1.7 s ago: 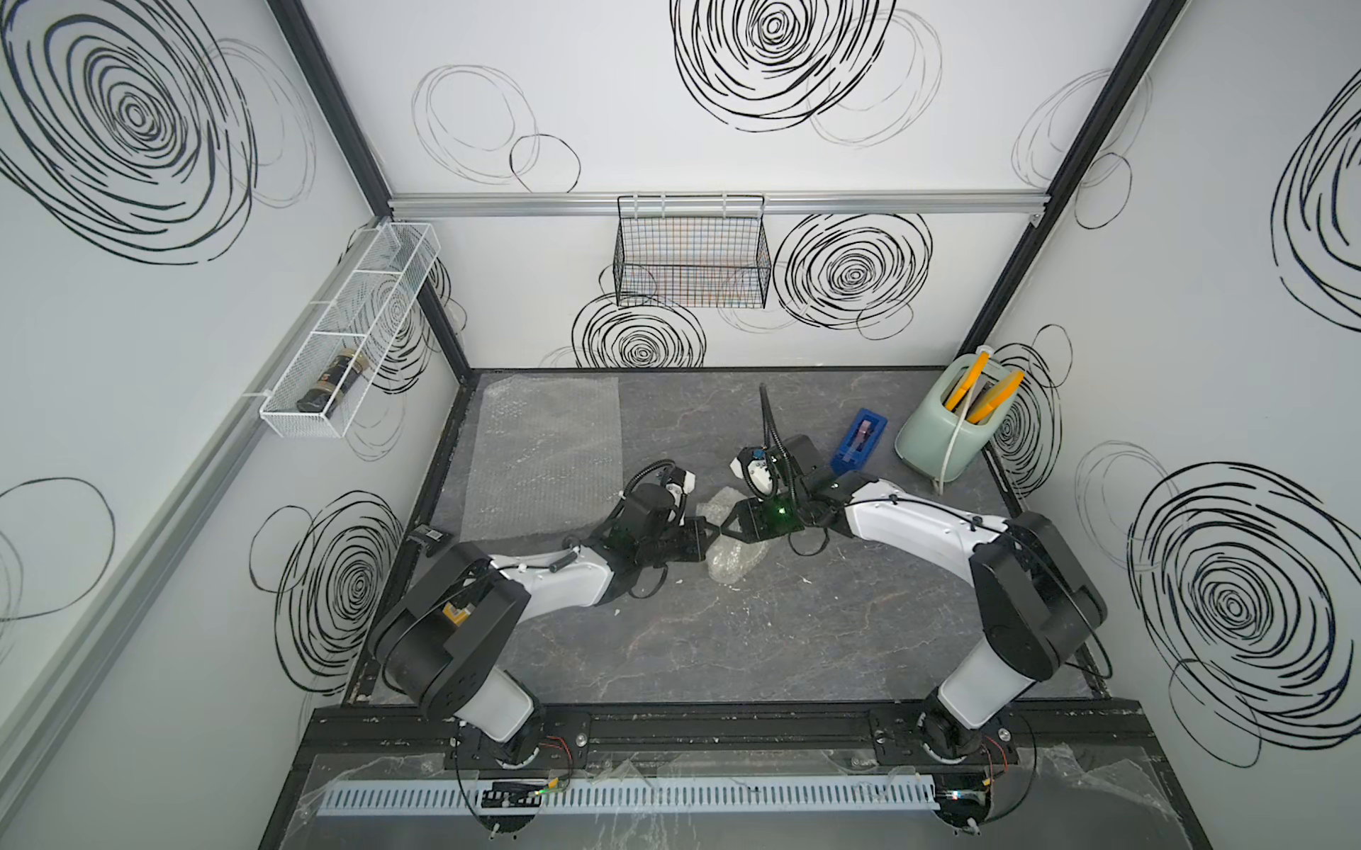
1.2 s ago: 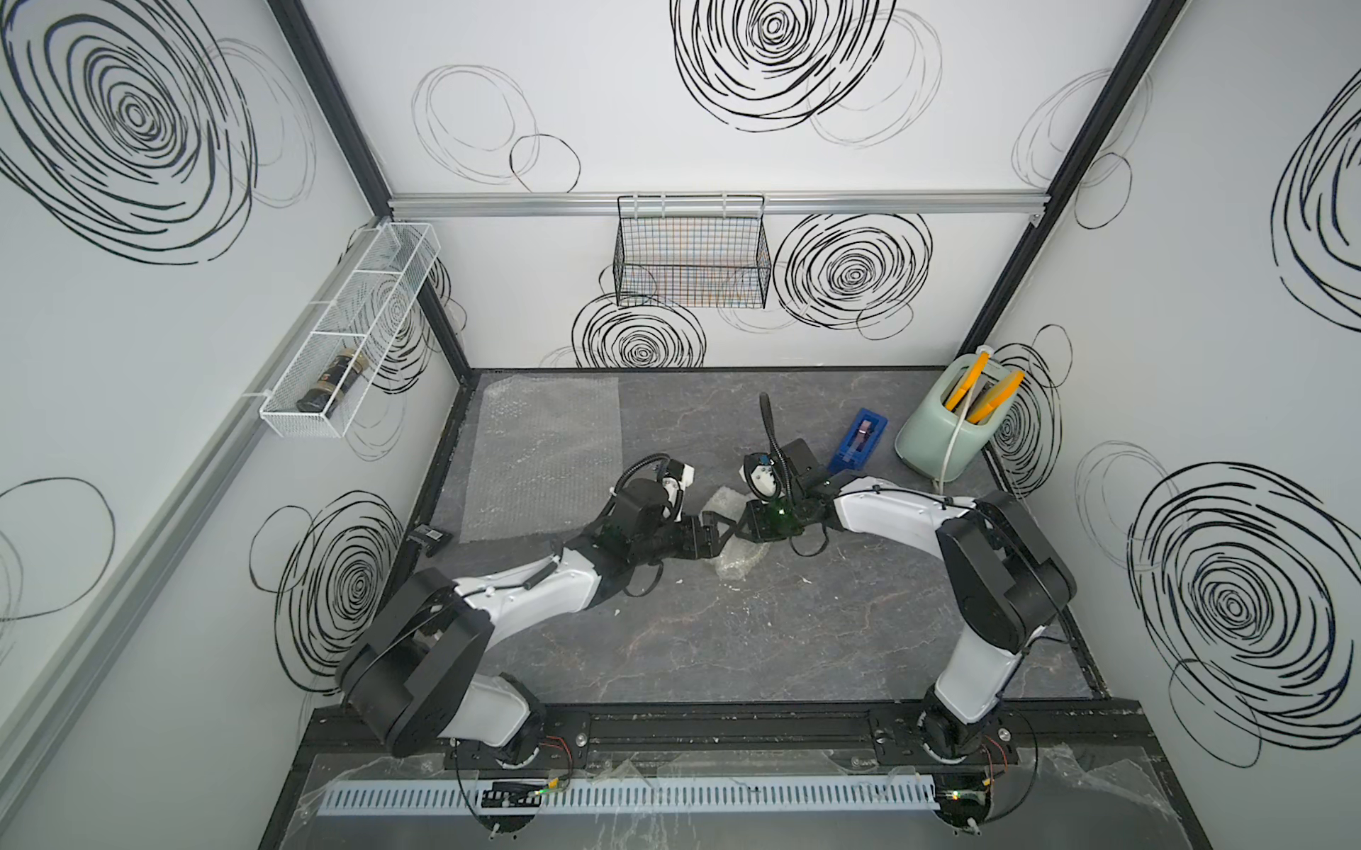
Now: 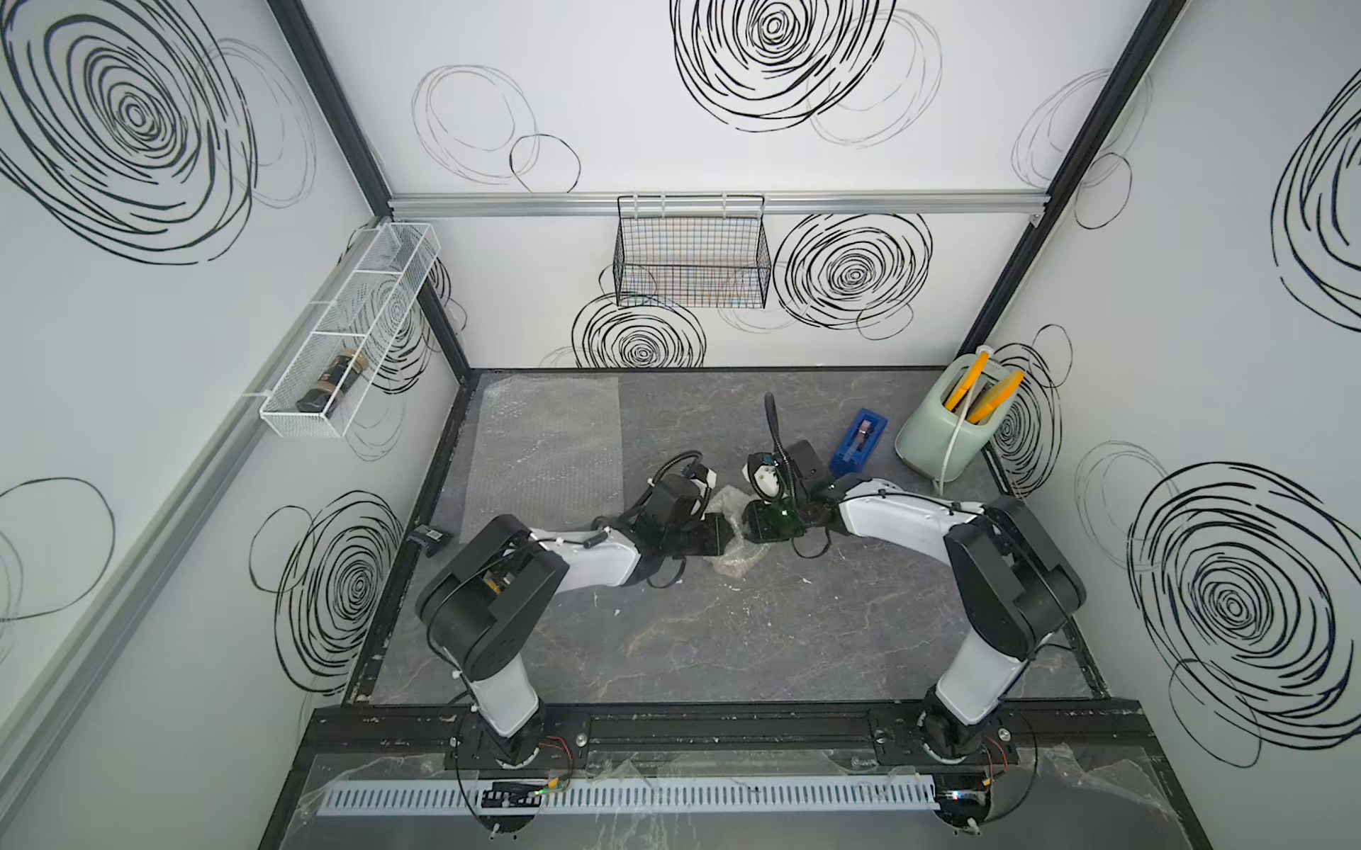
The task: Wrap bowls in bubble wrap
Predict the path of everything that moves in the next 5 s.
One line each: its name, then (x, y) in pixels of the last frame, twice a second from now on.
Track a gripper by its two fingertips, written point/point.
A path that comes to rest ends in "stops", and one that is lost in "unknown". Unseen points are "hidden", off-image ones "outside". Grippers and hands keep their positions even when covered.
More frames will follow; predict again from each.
robot's left gripper: (731, 531)/(736, 531) (735, 526)/(740, 527) (741, 525)/(746, 526) (739, 526)/(744, 527) (695, 512)/(741, 517) (703, 539)/(743, 533) (715, 531)/(738, 528) stops
robot's right gripper: (736, 531)/(746, 530) (774, 491)/(800, 494) (777, 503)/(794, 506) (741, 521)/(748, 522) (743, 522)/(749, 523) (741, 524)/(746, 525) (740, 525)/(748, 526) (788, 487)/(810, 494) (839, 459)/(855, 471) (856, 445)/(869, 460) (850, 445)/(859, 459)

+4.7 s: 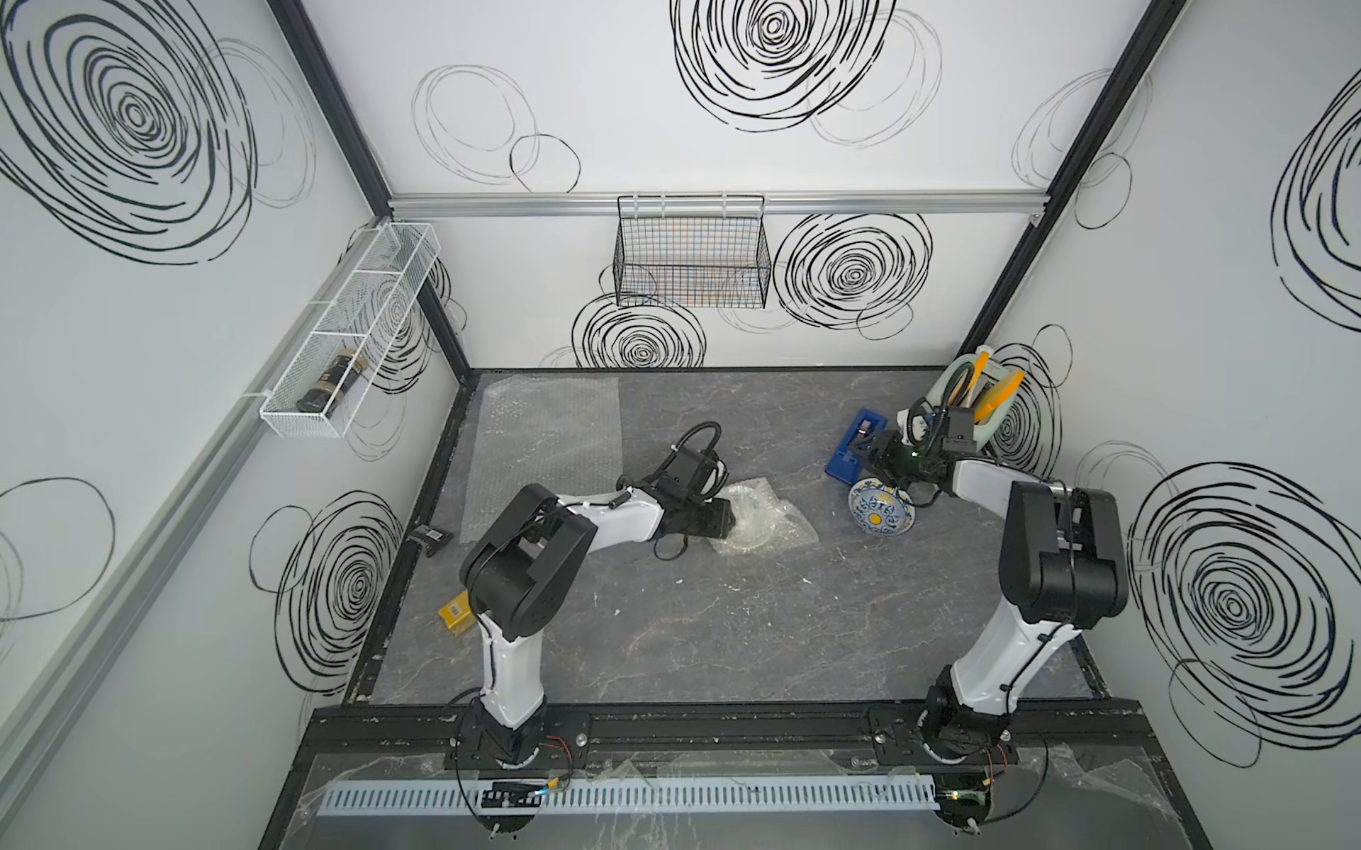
robot's right gripper: (851, 446)/(862, 460) (849, 443)/(857, 456) (848, 444)/(853, 453) (848, 444)/(849, 448) (847, 446)/(847, 448) (845, 442)/(846, 444) (841, 444)/(841, 445) (832, 468)/(832, 469) (831, 481)/(832, 482) stops

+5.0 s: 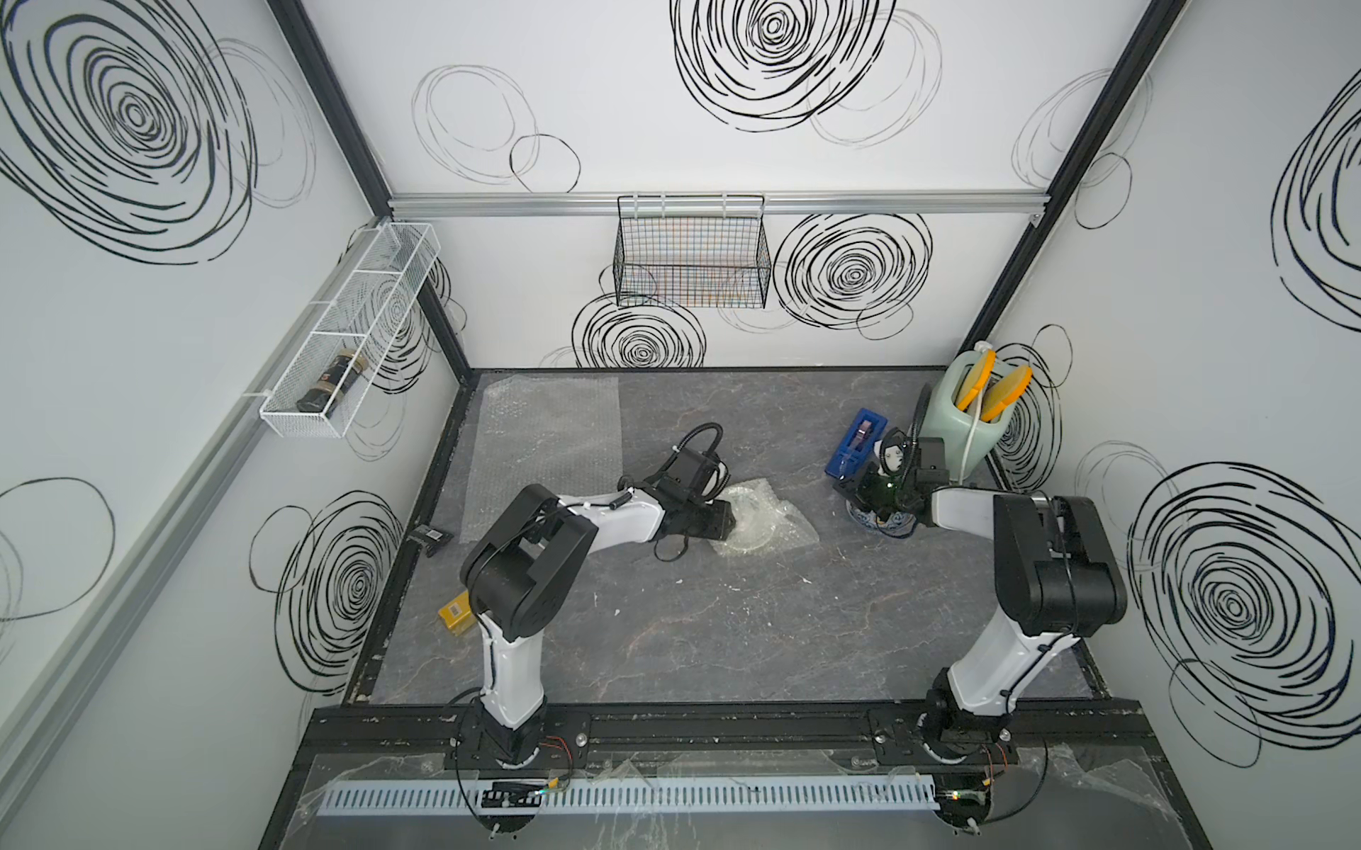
blue patterned bowl: (880, 506) (882, 509) (883, 512) (890, 514) (905, 514) hidden hidden (908, 514) stops
robot's left gripper: (717, 523)/(736, 526) (717, 524)/(737, 527) (717, 525)/(736, 527) (718, 526)/(737, 529) (718, 526)/(738, 529) (718, 526)/(738, 529) (718, 527)/(738, 530) (718, 527)/(738, 530) (720, 526)/(739, 529) (713, 526)/(742, 530) (700, 499)/(741, 506)
robot's right gripper: (834, 487)/(835, 488) (838, 488)/(839, 489) (837, 489)/(838, 490) (835, 504)/(836, 505) (820, 481)/(821, 482) (744, 504)/(745, 504) (742, 510)/(743, 510) (751, 525)/(752, 525) stops

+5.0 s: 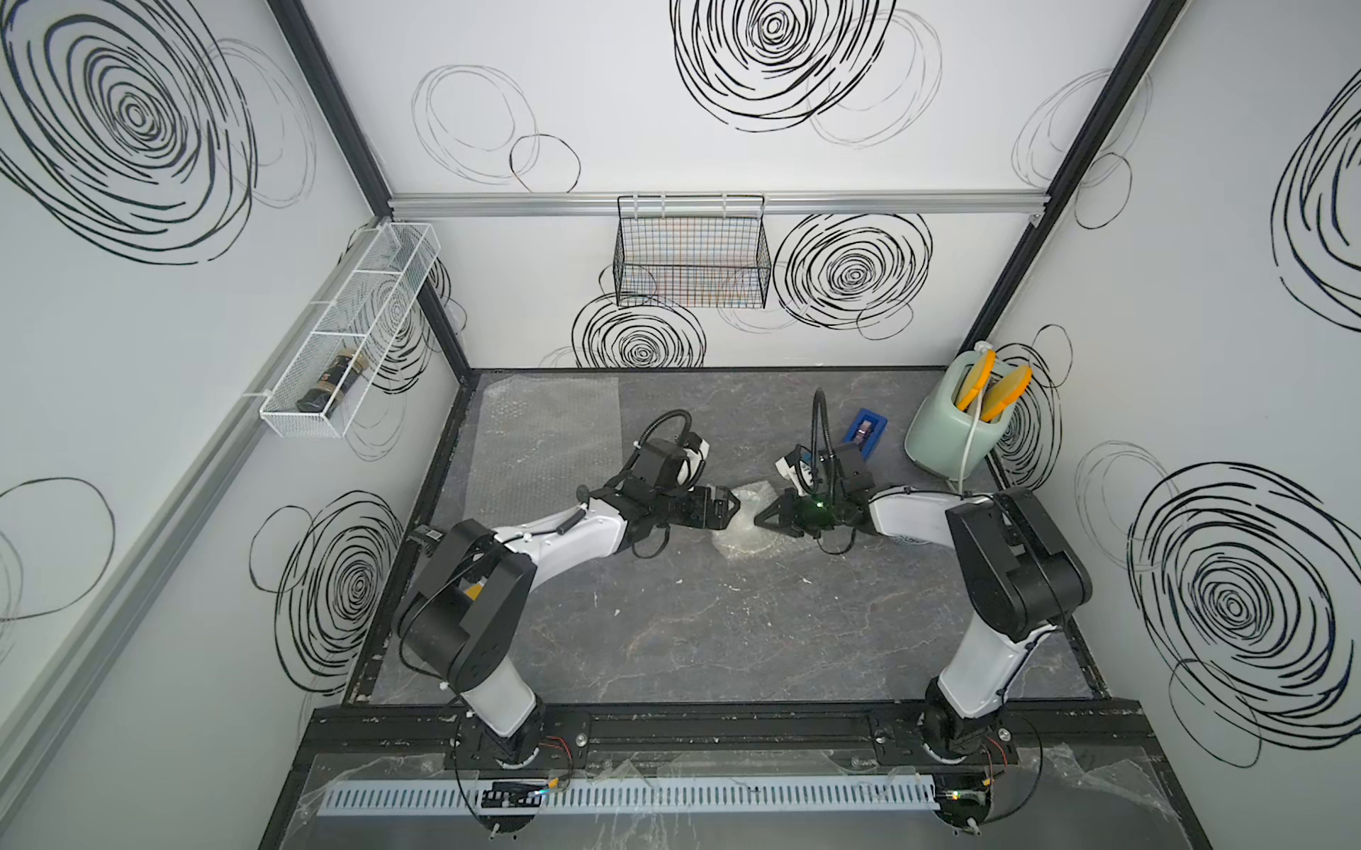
robot's left gripper: (698, 500)/(740, 507) (715, 496)/(751, 513) (730, 490)/(765, 509) (729, 489)/(766, 508) (730, 491)/(759, 503) (735, 491)/(753, 498) (727, 497)/(749, 505) (718, 496)/(746, 503) (721, 499)/(744, 504) stops

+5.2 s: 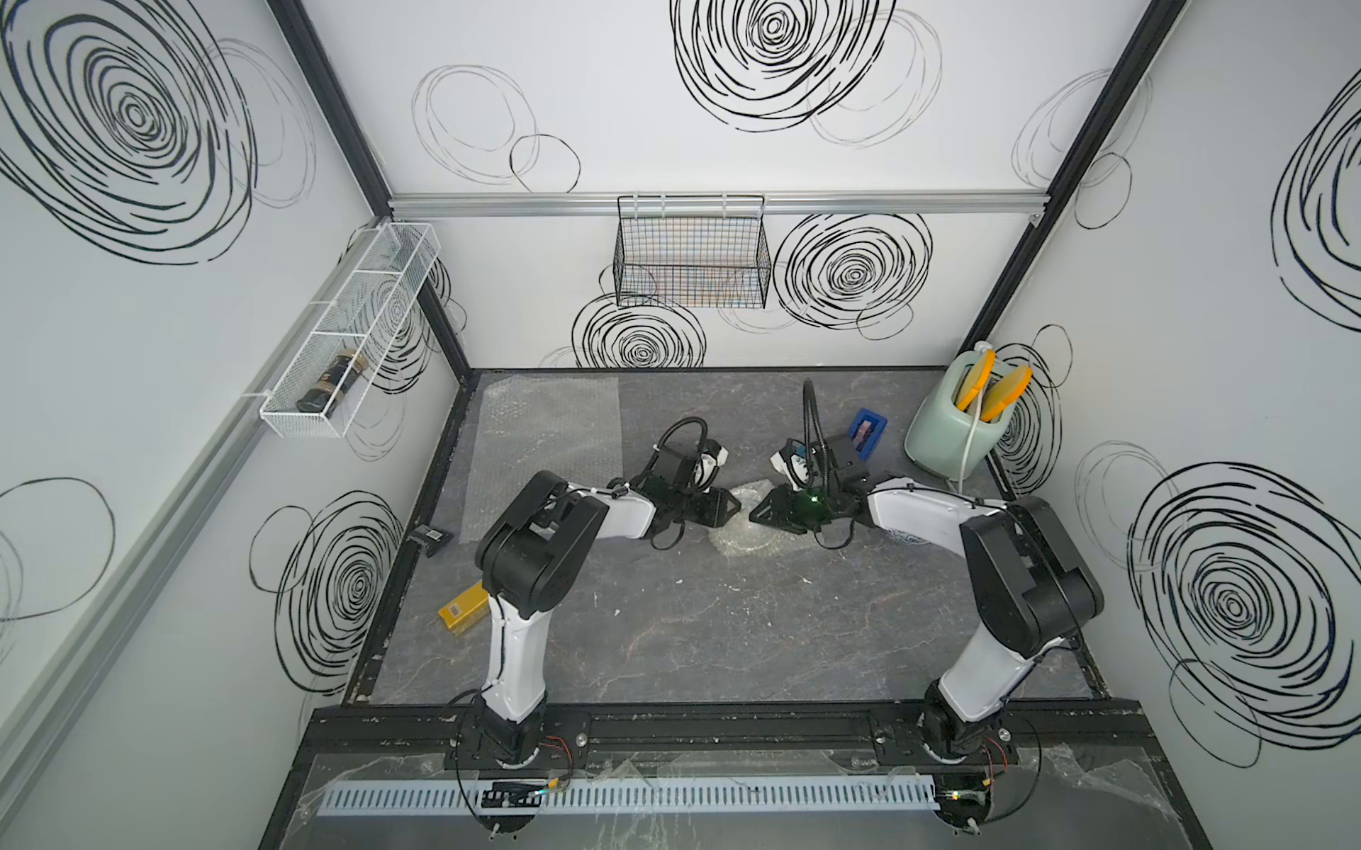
robot's left gripper: (727, 503)/(741, 507) (726, 503)/(740, 507) (725, 504)/(742, 509) (718, 497)/(740, 503) (701, 473)/(741, 485) (710, 492)/(747, 509) (720, 487)/(757, 506) (727, 499)/(748, 510) stops

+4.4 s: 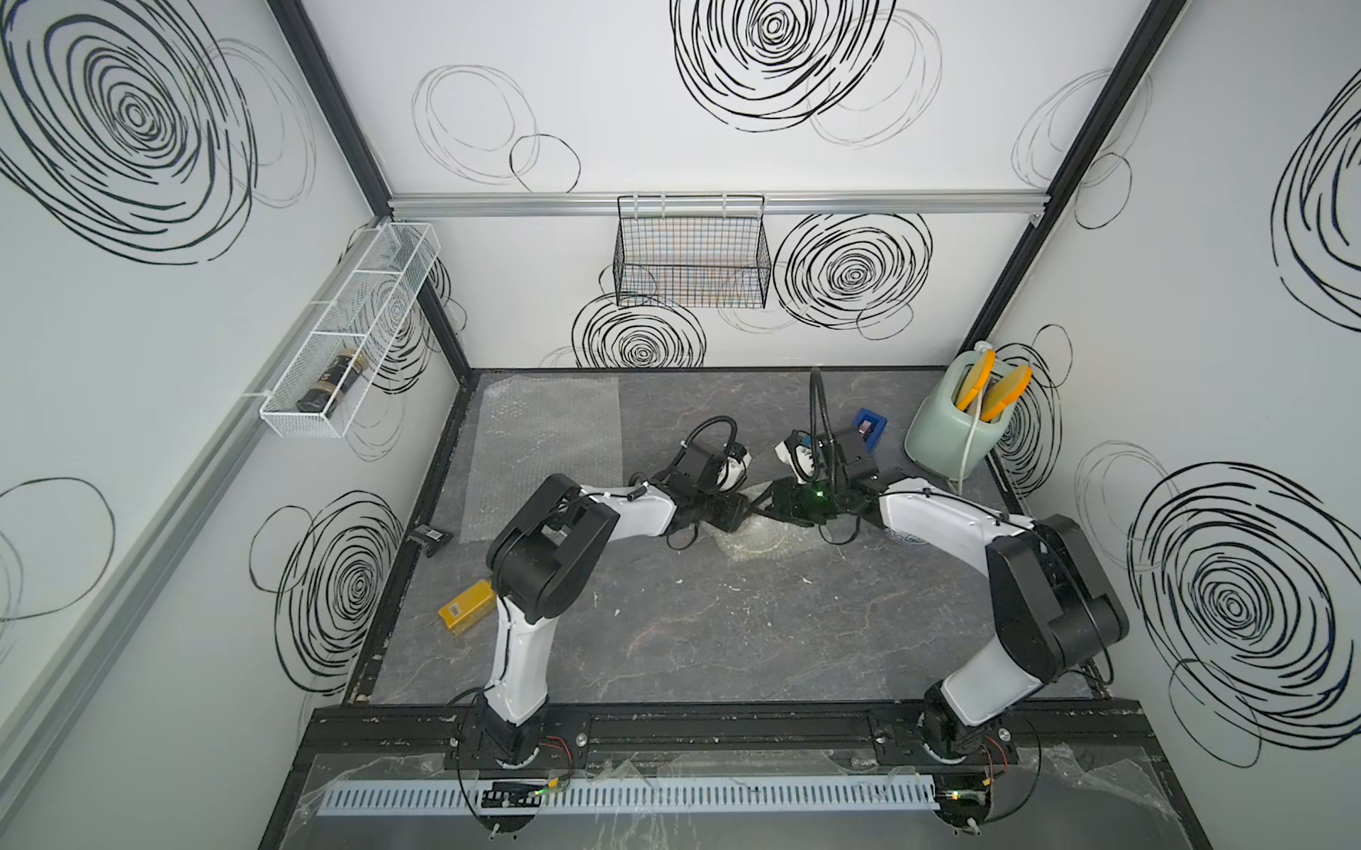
bubble-wrapped bowl: (753, 521) (753, 521) (753, 521) (753, 521) (754, 521) (755, 521) (753, 521) (751, 520) (752, 519) (750, 518) (732, 497)
robot's left gripper: (736, 503)/(753, 512) (735, 503)/(752, 511) (736, 504)/(753, 512) (737, 502)/(753, 510) (737, 501)/(754, 508) (735, 502)/(751, 510) (734, 500)/(751, 507) (717, 480)/(750, 491) (656, 470)/(701, 471) (635, 511)/(681, 512) (633, 520)/(680, 522)
robot's right gripper: (751, 508)/(766, 512) (761, 505)/(776, 508) (749, 516)/(754, 518) (764, 525)/(765, 526) (765, 520)/(766, 521) (770, 500)/(774, 502) (757, 516)/(760, 517) (757, 501)/(766, 504) (783, 519)/(809, 524) (758, 540)/(782, 551) (738, 512)/(753, 525)

